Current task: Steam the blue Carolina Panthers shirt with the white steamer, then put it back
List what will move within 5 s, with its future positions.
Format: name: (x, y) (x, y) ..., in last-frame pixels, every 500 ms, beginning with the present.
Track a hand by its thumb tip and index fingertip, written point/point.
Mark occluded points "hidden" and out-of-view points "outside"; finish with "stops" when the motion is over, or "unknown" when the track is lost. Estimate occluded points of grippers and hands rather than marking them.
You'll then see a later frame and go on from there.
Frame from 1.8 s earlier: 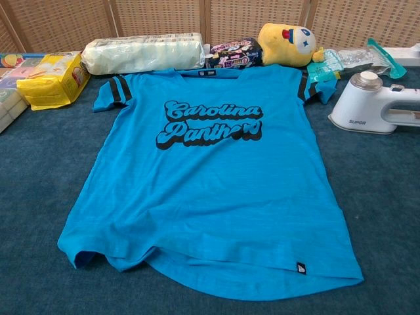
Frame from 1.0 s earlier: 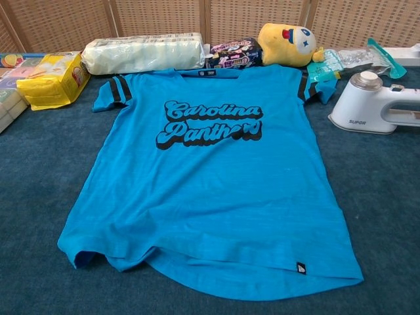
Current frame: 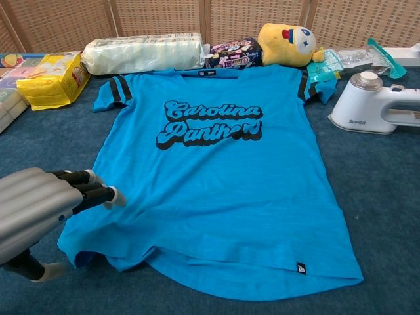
white handheld steamer: (377, 105) (377, 105) (377, 105) (377, 105) (377, 105) (377, 105) (377, 105) (377, 105) (378, 103) (377, 100) (369, 95)
left robot hand: (63, 268)/(123, 203) (102, 234)/(150, 191) (107, 224)/(125, 220) (109, 228)/(126, 225) (110, 231)/(127, 229) (111, 232)/(126, 229) (111, 232)/(126, 230) (110, 231)/(125, 229) (109, 231)/(123, 229) (106, 231)/(120, 229) (104, 230)/(118, 228)
right robot hand: outside outside outside outside outside (407, 105)/(400, 47) (406, 107)/(390, 60) (402, 110)/(386, 73) (395, 108)/(391, 82) (393, 104)/(393, 82) (383, 98)/(384, 75)

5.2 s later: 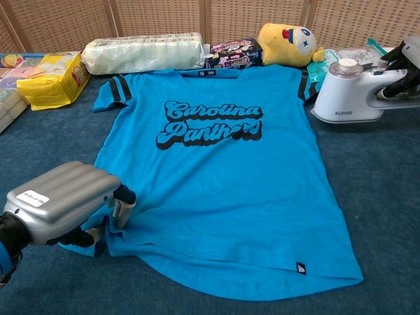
white handheld steamer: (365, 93) (345, 93) (315, 126) (291, 153) (257, 169) (259, 164) (283, 140) (297, 121) (282, 128) (287, 167) (295, 193)
left robot hand: (104, 230)/(118, 228) (101, 227)/(117, 224) (103, 225)/(119, 222) (103, 223)/(118, 221) (102, 226)/(118, 223) (105, 228)/(120, 225) (106, 228)/(121, 225) (101, 227)/(117, 224) (98, 224)/(114, 222) stops
right robot hand: (377, 95)/(379, 72) (355, 98)/(357, 73) (331, 126)/(327, 101) (307, 153)/(303, 128) (275, 169)/(270, 143) (276, 163)/(272, 138) (298, 140)/(294, 116) (311, 122)/(309, 100) (297, 129)/(292, 106) (306, 163)/(297, 138) (317, 191)/(307, 163)

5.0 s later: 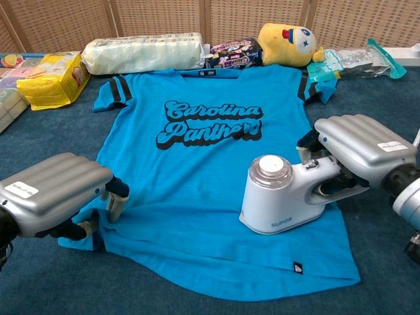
white handheld steamer: (295, 193) (264, 183) (250, 170) (260, 151) (264, 141) (250, 152) (246, 172) (277, 155) (254, 162) (273, 140) (332, 92)
left robot hand: (97, 224)/(112, 221) (99, 229)/(114, 226) (99, 231)/(113, 227) (98, 230)/(114, 227) (99, 231)/(114, 228) (99, 232)/(113, 229) stops
right robot hand: (317, 191)/(307, 163) (285, 177)/(275, 151) (269, 164)/(260, 137) (276, 145)/(269, 119) (281, 137)/(274, 112) (268, 150)/(260, 125) (265, 165)/(256, 139) (296, 149)/(289, 124) (272, 156)/(265, 130) (290, 137)/(285, 110) (346, 96)/(348, 68)

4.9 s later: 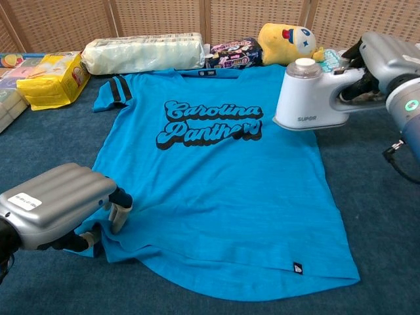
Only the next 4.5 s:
white handheld steamer: (325, 94) (360, 84) (377, 97) (368, 101) stops
left robot hand: (99, 235)/(114, 232) (97, 232)/(112, 229) (93, 234)/(108, 231) (95, 236)/(110, 233) (96, 237)/(111, 234) (99, 240)/(113, 238) (94, 241)/(109, 238) (90, 245)/(133, 205) (30, 209)/(76, 144) outside
right robot hand: (339, 98)/(341, 70) (375, 87)/(377, 62) (392, 98)/(395, 75) (381, 107)/(381, 72) (381, 110)/(378, 58) (388, 113)/(384, 57) (382, 114)/(379, 49) outside outside outside

